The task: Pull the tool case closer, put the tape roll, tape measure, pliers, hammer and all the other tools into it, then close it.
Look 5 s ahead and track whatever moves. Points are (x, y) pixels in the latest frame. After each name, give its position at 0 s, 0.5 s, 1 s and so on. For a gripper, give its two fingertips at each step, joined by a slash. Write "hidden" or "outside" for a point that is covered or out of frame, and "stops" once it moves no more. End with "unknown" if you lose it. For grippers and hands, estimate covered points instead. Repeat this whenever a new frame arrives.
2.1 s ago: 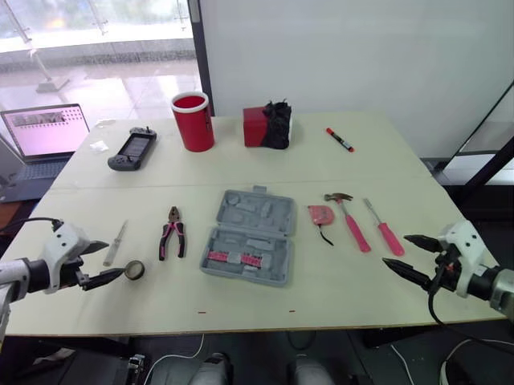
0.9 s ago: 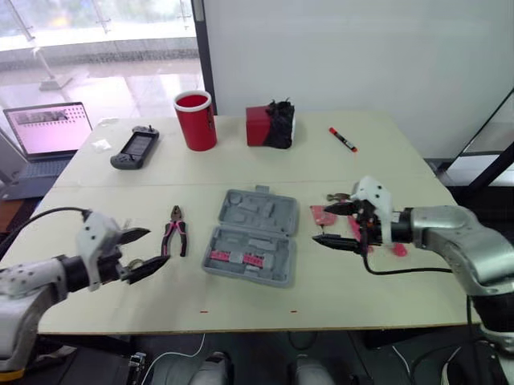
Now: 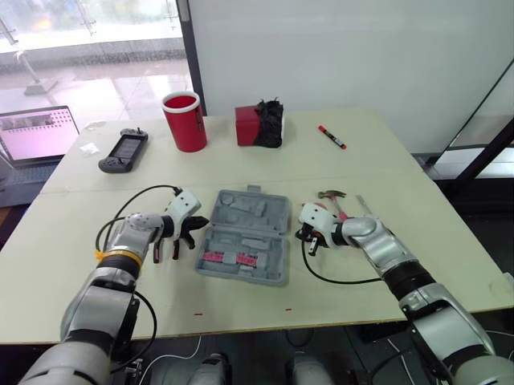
gray tool case: (245, 237) (252, 238) (247, 255) (242, 271) (240, 285) (241, 290) (242, 292) stops
left gripper: (209, 221)/(207, 223) (219, 229)/(216, 231) (212, 247)/(209, 250) (205, 265)/(203, 268) (201, 281)/(198, 284) (202, 283)/(200, 286) (185, 278)/(187, 283) (158, 268)/(166, 277) (131, 258)/(145, 271) (72, 264)/(101, 280) (56, 289)/(89, 300)
right gripper: (295, 233)/(296, 236) (284, 235)/(287, 237) (281, 249)/(283, 251) (278, 262)/(280, 265) (276, 274)/(279, 276) (279, 279)/(281, 281) (292, 272)/(292, 278) (315, 261)/(311, 272) (338, 249)/(329, 266) (363, 249)/(348, 271) (338, 235)/(331, 264)

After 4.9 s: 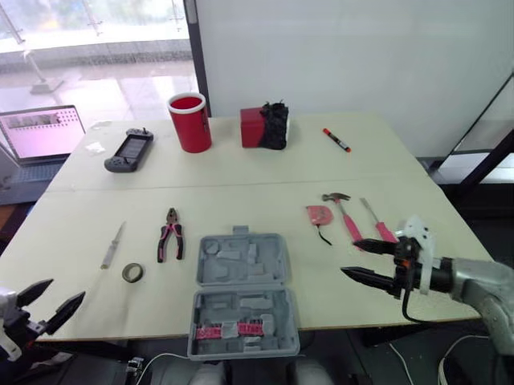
black tape roll: (133, 273) (142, 266) (136, 269) (136, 269) (136, 269) (137, 268) (137, 268) (137, 268) (141, 264) (143, 244) (198, 221)
pink tape measure: (319, 215) (330, 218) (325, 217) stops
pink and black pliers: (170, 235) (180, 231) (175, 232) stops
left gripper: (54, 279)/(86, 292) (63, 329)/(102, 332) (118, 265)/(148, 270) (133, 257)/(151, 261) (137, 263)/(144, 266) (138, 263)/(143, 266) (132, 253)/(147, 253) (131, 257)/(158, 263) (143, 258)/(148, 261) (145, 241)/(151, 244) (199, 221)/(203, 226)
right gripper: (352, 243)/(340, 269) (284, 205)/(295, 244) (278, 219)/(286, 259) (279, 223)/(286, 261) (282, 223)/(289, 261) (283, 221)/(289, 260) (283, 221)/(288, 259) (284, 221)/(289, 260) (280, 222)/(284, 260) (282, 229)/(284, 268) (288, 229)/(284, 267)

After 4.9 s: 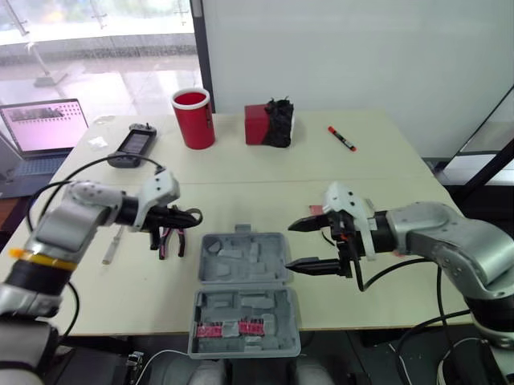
black tape roll: (193, 217) (221, 240) (216, 242) (213, 244) stops
left gripper: (194, 216)/(198, 221) (222, 240)/(223, 245) (219, 241)/(220, 246) (217, 242)/(218, 248) (218, 241)/(219, 248) (218, 239)/(219, 246) (216, 236)/(217, 242) (216, 234)/(216, 241) (218, 239)/(218, 246) (171, 231)/(181, 248) (63, 278)/(96, 289)
right gripper: (288, 229)/(284, 266) (292, 233)/(283, 270) (289, 229)/(280, 267) (286, 227)/(278, 265) (284, 226)/(276, 263) (282, 225)/(273, 262) (280, 227)/(271, 264) (278, 228)/(270, 266) (281, 230)/(273, 267) (328, 229)/(312, 258) (411, 260)/(382, 276)

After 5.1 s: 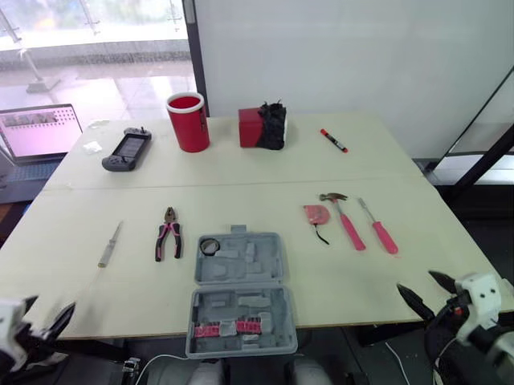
pink tape measure: (317, 214) (320, 216) (320, 216) (315, 214) (314, 213) (315, 213) (314, 212) (314, 212) (315, 229) (316, 257) (317, 285)
left gripper: (38, 296)/(76, 302) (115, 228)/(141, 249) (200, 205)/(216, 237) (206, 213)/(222, 244) (204, 217)/(220, 247) (205, 218)/(222, 249) (205, 224)/(222, 254) (207, 225)/(224, 255) (216, 226)/(232, 257) (228, 229)/(241, 261) (240, 232)/(251, 265)
right gripper: (428, 271)/(397, 284) (385, 232)/(357, 251) (324, 225)/(306, 230) (313, 230)/(306, 233) (315, 226)/(310, 228) (315, 232)/(305, 236) (314, 227)/(305, 231) (313, 225)/(307, 228) (313, 245)/(309, 247) (313, 277)/(310, 280) (313, 310)/(310, 312)

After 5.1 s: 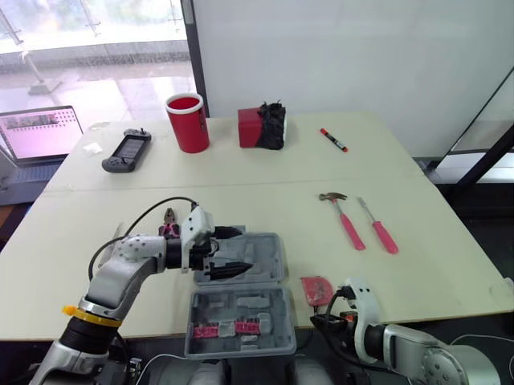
pink tape measure: (317, 290) (317, 290) (320, 291) (320, 291) (312, 256) (300, 230) (280, 239) (264, 246) stops
left gripper: (243, 233)/(253, 265) (239, 238)/(249, 271) (229, 233)/(241, 264) (220, 238)/(234, 269) (212, 238)/(227, 268) (204, 239)/(221, 267) (201, 242)/(219, 270) (200, 244)/(219, 273) (205, 245)/(224, 273) (207, 242)/(225, 271) (207, 239)/(224, 268)
right gripper: (313, 316)/(310, 318) (362, 288)/(347, 315) (324, 270)/(329, 310) (309, 274)/(315, 309) (302, 244)/(305, 270) (292, 222)/(293, 242) (273, 230)/(274, 250) (258, 236)/(258, 255) (261, 227)/(257, 248) (262, 225)/(259, 241) (263, 225)/(261, 234)

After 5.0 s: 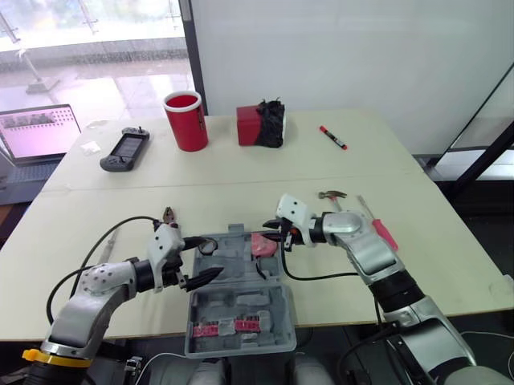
left gripper: (207, 239)/(224, 268) (201, 238)/(219, 266) (161, 239)/(184, 261) (55, 265)/(92, 274) (77, 256)/(111, 269) (98, 246)/(131, 259) (118, 230)/(152, 232) (154, 219)/(179, 214) (164, 221)/(179, 219) (170, 223)/(177, 223) (165, 221)/(172, 222)
right gripper: (263, 225)/(261, 234) (266, 236)/(265, 245) (292, 232)/(285, 243) (382, 229)/(356, 246) (355, 216)/(335, 240) (324, 207)/(311, 238) (283, 207)/(277, 243) (275, 194)/(263, 225) (282, 197)/(268, 226) (286, 200)/(271, 227) (284, 201)/(270, 228)

